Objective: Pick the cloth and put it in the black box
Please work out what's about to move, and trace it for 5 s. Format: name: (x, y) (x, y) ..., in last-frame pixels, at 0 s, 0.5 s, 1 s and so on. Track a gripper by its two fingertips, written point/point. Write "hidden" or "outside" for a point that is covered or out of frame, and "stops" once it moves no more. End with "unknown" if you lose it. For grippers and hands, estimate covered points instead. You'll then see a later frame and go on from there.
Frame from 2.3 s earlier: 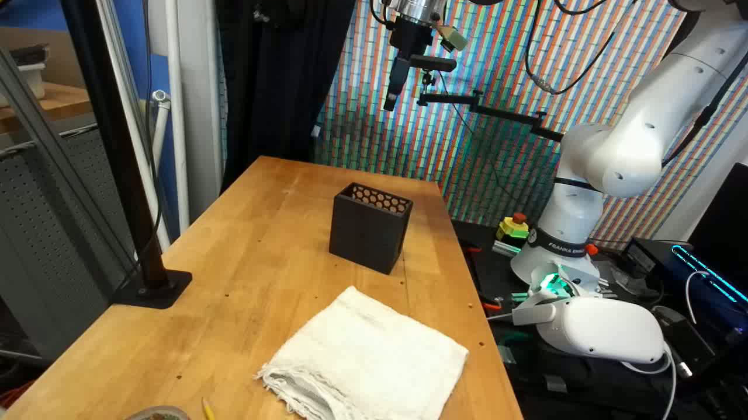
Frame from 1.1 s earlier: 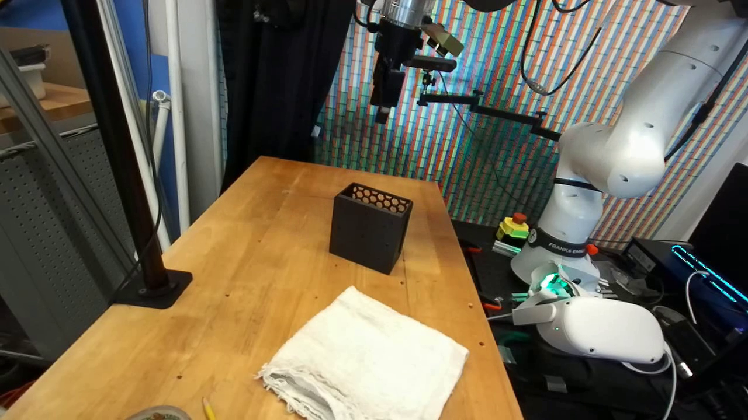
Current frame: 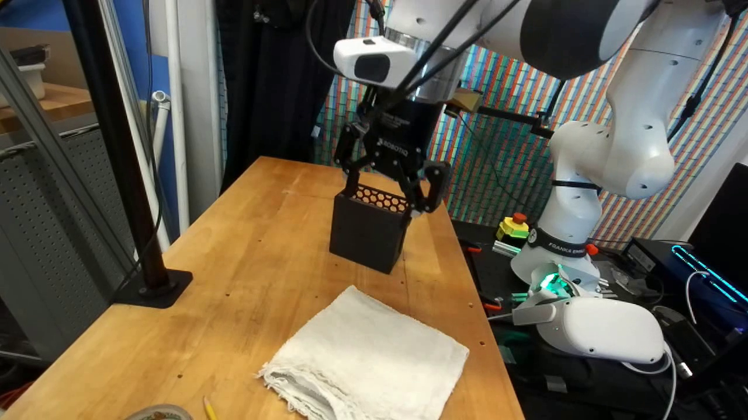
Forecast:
white cloth: (365, 362) (365, 362) (365, 362) (369, 365) (370, 366) (360, 339) (350, 268) (361, 189) (374, 119) (360, 138) (372, 162)
gripper: (350, 197)/(400, 226) (348, 260)/(410, 277) (313, 296)/(374, 312) (333, 366)/(393, 380) (341, 370)/(381, 384) (345, 346)/(352, 349) (346, 272)/(349, 274) (364, 158)/(367, 160) (370, 110)/(372, 112) (353, 134)/(355, 136) (368, 154)/(370, 156)

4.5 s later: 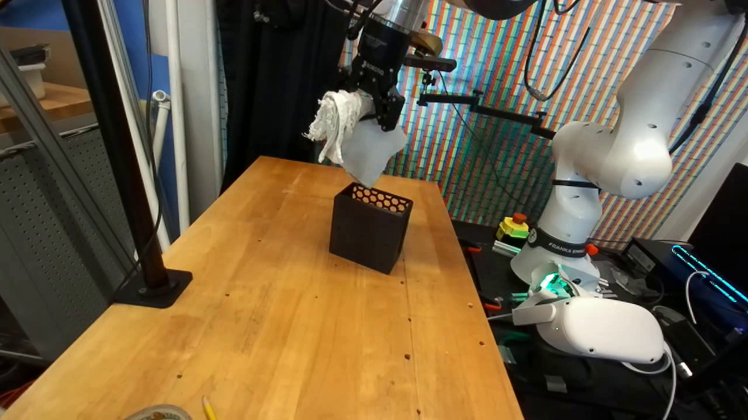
white cloth: (359, 136) (371, 161) (384, 185) (385, 190) (385, 193) (385, 196) stops
gripper: (352, 132)/(355, 133) (367, 153)/(370, 154) (383, 181)/(386, 182) (389, 202)/(391, 203) (393, 209)/(394, 210) (394, 211)/(395, 211) (387, 201)/(406, 208) (385, 160)/(425, 179) (397, 149)/(421, 164) (413, 178)/(414, 179) (411, 186)/(411, 186)

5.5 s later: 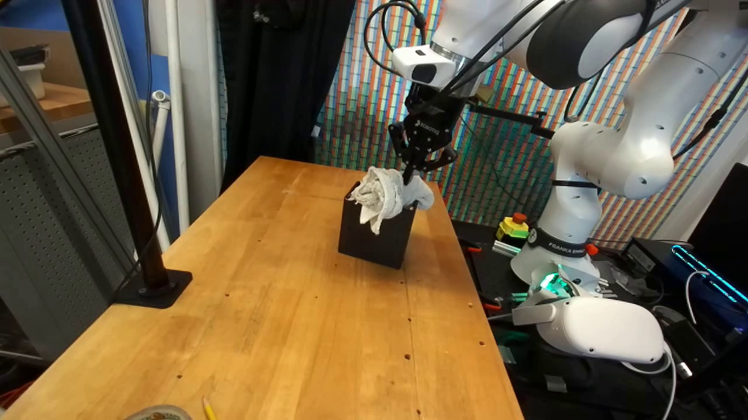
white cloth: (388, 196) (385, 194) (381, 194) (379, 194) (377, 197) (376, 203) (378, 204) (387, 192) (383, 195) (373, 204) (371, 197)
black box: (378, 224) (379, 224) (379, 224) (378, 224) (376, 225) (375, 224) (377, 217) (385, 204) (381, 209) (372, 219) (367, 215)
gripper: (404, 181)/(404, 181) (394, 181)/(394, 181) (383, 188)/(383, 188) (377, 198)/(378, 198) (374, 206)/(375, 206) (368, 218)/(369, 218) (369, 215)/(370, 215) (379, 197)/(380, 197) (374, 205)/(374, 205) (368, 216)/(368, 216) (362, 201)/(363, 201)

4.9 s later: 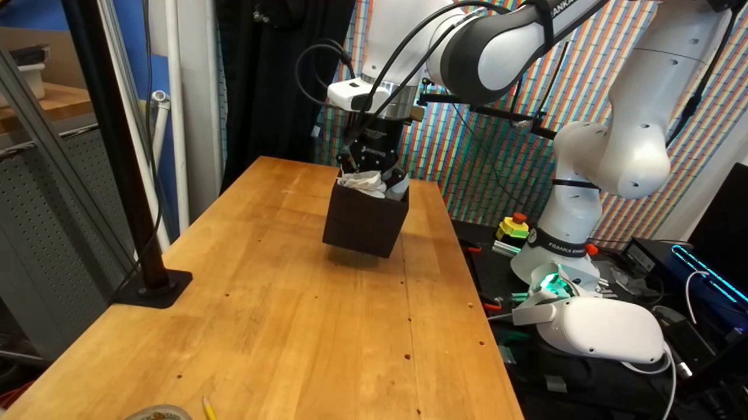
white cloth: (369, 195) (374, 201) (373, 207) (371, 204) (370, 203) (370, 203) (370, 203) (370, 205) (370, 208) (369, 211) (369, 217)
black box: (366, 213) (371, 220) (371, 225) stops
gripper: (362, 206)/(362, 206) (367, 210)/(367, 210) (367, 220)/(368, 220) (371, 178)/(371, 178) (379, 168)/(380, 169) (392, 174)/(393, 174) (392, 179)/(393, 179) (382, 182)/(382, 182) (376, 182)/(376, 182) (372, 194)/(372, 194) (374, 213)/(374, 214)

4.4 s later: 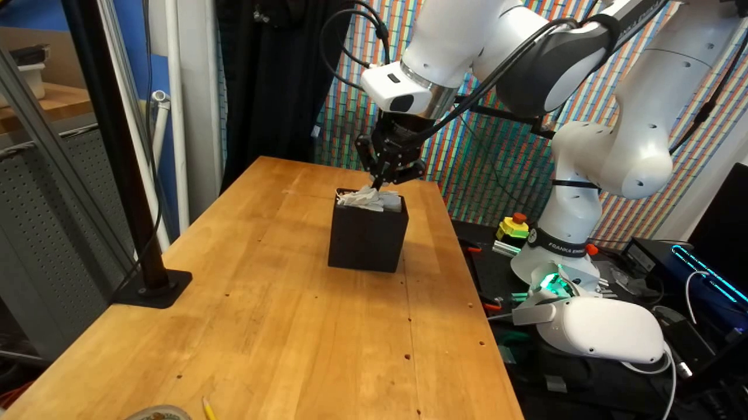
white cloth: (369, 210) (369, 216) (369, 221) stops
gripper: (372, 190)/(373, 191) (373, 210)/(374, 211) (376, 229)/(376, 229) (373, 226)/(374, 226) (375, 194)/(376, 194) (381, 184)/(382, 184) (386, 196)/(386, 196) (388, 205)/(388, 205) (385, 210)/(386, 210) (383, 207)/(384, 207) (381, 203)/(382, 203)

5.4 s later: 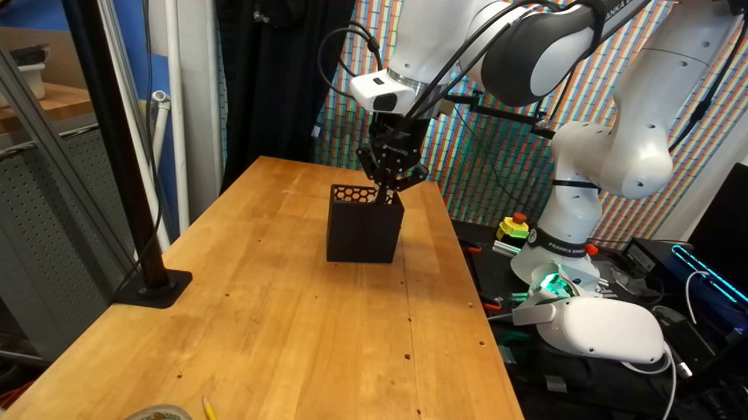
gripper: (379, 200)/(380, 201) (378, 199)/(378, 199) (375, 197)/(376, 198) (370, 194)/(371, 195) (365, 197)/(365, 198) (365, 206)/(365, 207) (366, 213)/(367, 214) (366, 214)/(366, 214) (367, 212)/(367, 212) (369, 218)/(370, 218) (370, 224)/(371, 224)

